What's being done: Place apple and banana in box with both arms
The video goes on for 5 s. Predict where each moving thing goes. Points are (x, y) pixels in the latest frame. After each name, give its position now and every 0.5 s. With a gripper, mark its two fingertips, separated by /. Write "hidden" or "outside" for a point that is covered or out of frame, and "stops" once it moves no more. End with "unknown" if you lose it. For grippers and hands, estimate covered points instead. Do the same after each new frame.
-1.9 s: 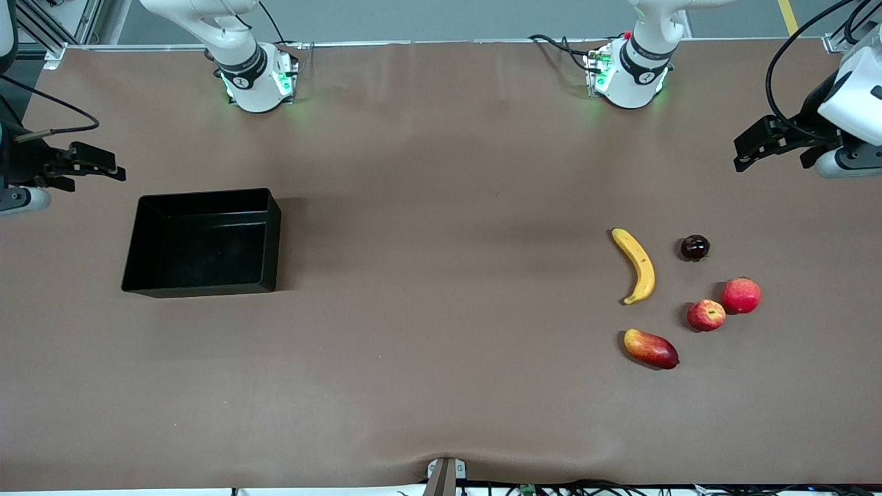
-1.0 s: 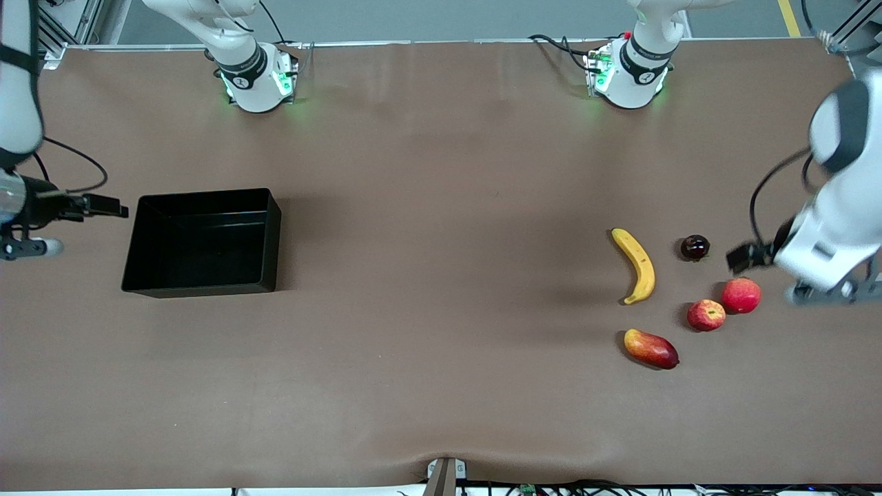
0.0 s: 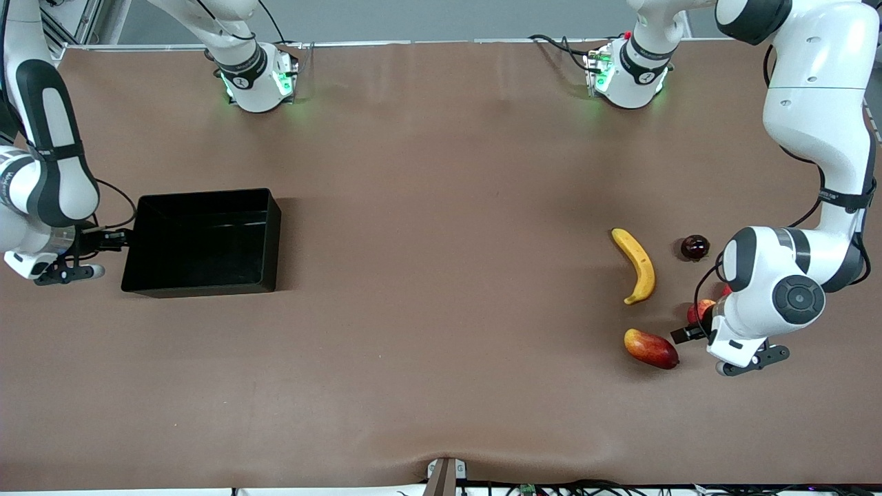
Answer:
black box: (201, 242) (206, 232) (212, 214) (252, 202) (332, 208) (416, 221) (477, 235) (492, 238) stops
red-yellow apple: (706, 316) (706, 316) (706, 316) (706, 316) (706, 318) (706, 318) hidden (583, 258) (527, 242) hidden (509, 233)
robot's left gripper: (679, 337)/(715, 324) (684, 323)/(723, 312) (688, 319)/(728, 309) (691, 316)/(727, 307) (693, 316)/(723, 309) (688, 317)/(722, 310) (643, 288)/(680, 282) (547, 256)/(581, 250) (503, 239)/(533, 235) (491, 229)/(520, 224) (509, 255)/(548, 244)
robot's right gripper: (118, 246)/(141, 242) (134, 242)/(136, 241) (134, 224)/(136, 223) (160, 209)/(161, 208) (249, 207)/(251, 206) (345, 215)/(347, 215) (418, 226)/(420, 226) (408, 225)/(430, 226) (289, 197)/(330, 199) (200, 201)/(240, 207) (128, 201)/(170, 212)

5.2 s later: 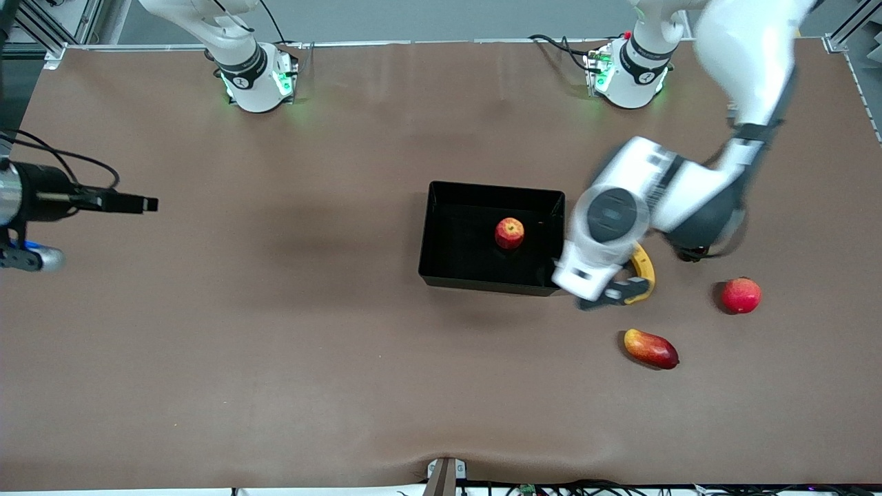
yellow banana: (638, 265) (638, 265) (638, 265) (635, 275) (618, 264) (558, 249) (513, 238) (513, 247) (519, 258) (523, 266) (525, 270)
robot's left gripper: (570, 271)/(613, 259) (619, 280)/(657, 270) (625, 273)/(658, 265) (638, 283)/(653, 279) (623, 273)/(640, 268) (563, 258)/(579, 253) (515, 246)/(531, 241) (502, 248)/(518, 244) (513, 265)/(529, 261) (534, 281)/(550, 277) (530, 279)/(545, 275)
robot's right gripper: (112, 196)/(154, 203) (63, 159)/(117, 161) (55, 157)/(111, 150) (54, 148)/(109, 142) stops

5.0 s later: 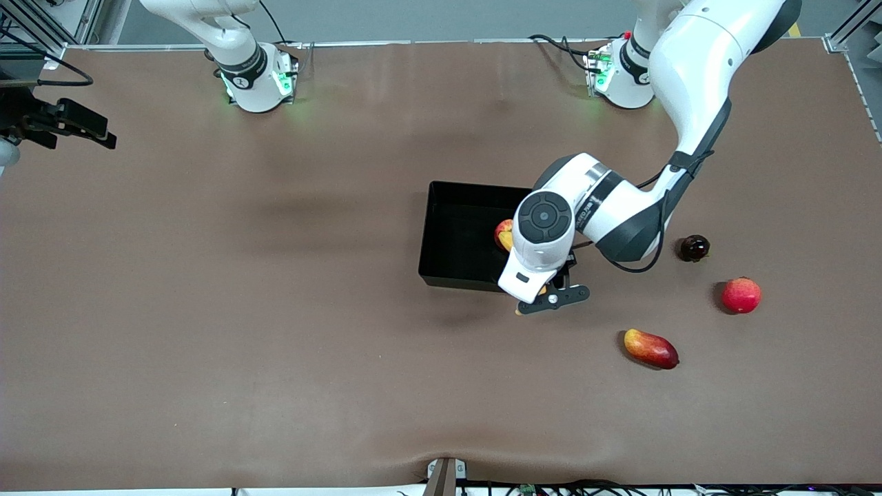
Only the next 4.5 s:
yellow banana: (525, 270) (511, 254) (488, 238) (470, 231) stops
robot's left gripper: (530, 279)/(545, 275) (519, 265)/(534, 262) (482, 238)/(497, 234) (466, 234)/(480, 232) (461, 236)/(479, 233) (501, 257)/(544, 245) (667, 246)/(725, 231) (768, 177)/(837, 166) (776, 156)/(843, 146) (775, 158)/(838, 153)

